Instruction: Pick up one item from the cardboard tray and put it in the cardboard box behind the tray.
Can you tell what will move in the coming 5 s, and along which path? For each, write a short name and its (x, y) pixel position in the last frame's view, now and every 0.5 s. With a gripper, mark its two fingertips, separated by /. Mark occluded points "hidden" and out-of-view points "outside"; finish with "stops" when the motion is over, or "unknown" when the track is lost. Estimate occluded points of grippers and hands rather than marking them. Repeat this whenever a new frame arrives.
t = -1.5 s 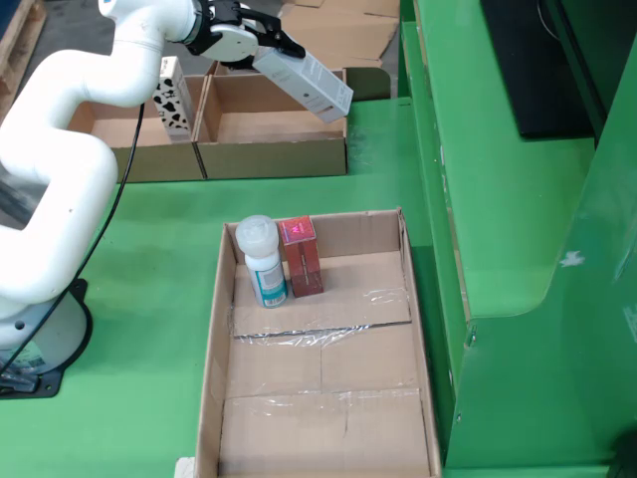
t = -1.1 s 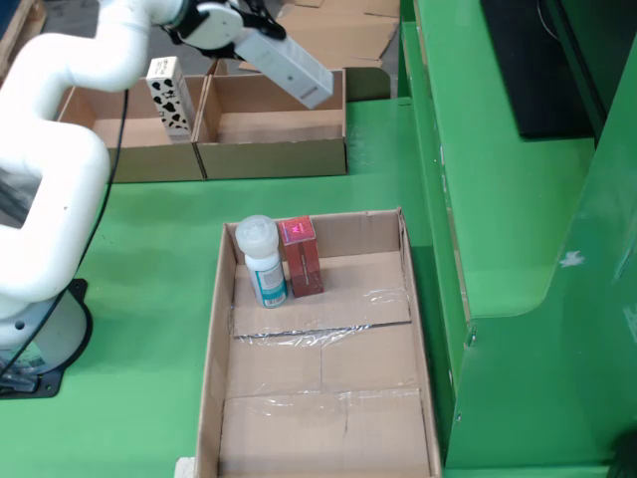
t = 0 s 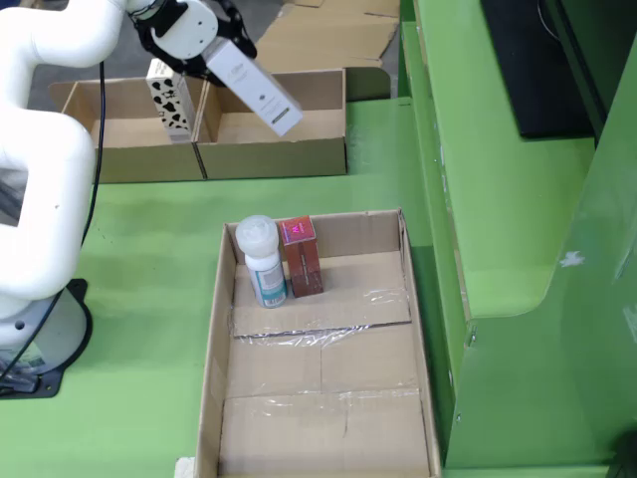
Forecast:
tall white carton: (252, 87) (244, 114) (235, 125) (235, 125) (235, 125) (235, 120) (236, 112) (240, 112) stops
robot's right gripper: (236, 79)/(258, 58) (231, 112)/(254, 92) (225, 133)/(248, 113) (225, 133)/(248, 113) (220, 134)/(251, 109) (206, 139)/(256, 99) (198, 139)/(259, 91) stops

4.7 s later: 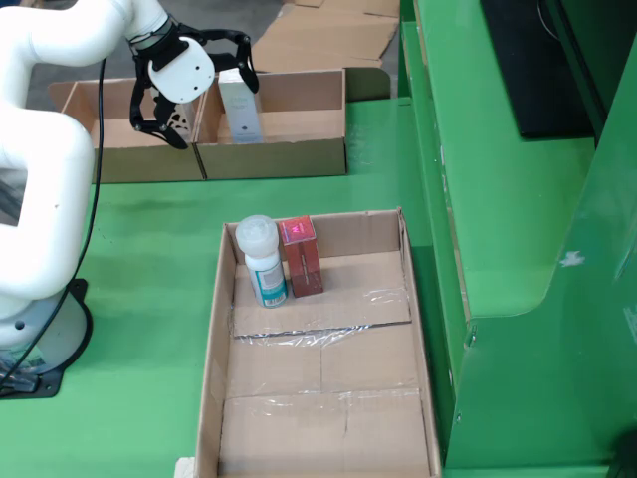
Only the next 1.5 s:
robot's right gripper: (198, 139)/(259, 91) (196, 139)/(260, 92) (195, 134)/(262, 83) (168, 137)/(243, 103)

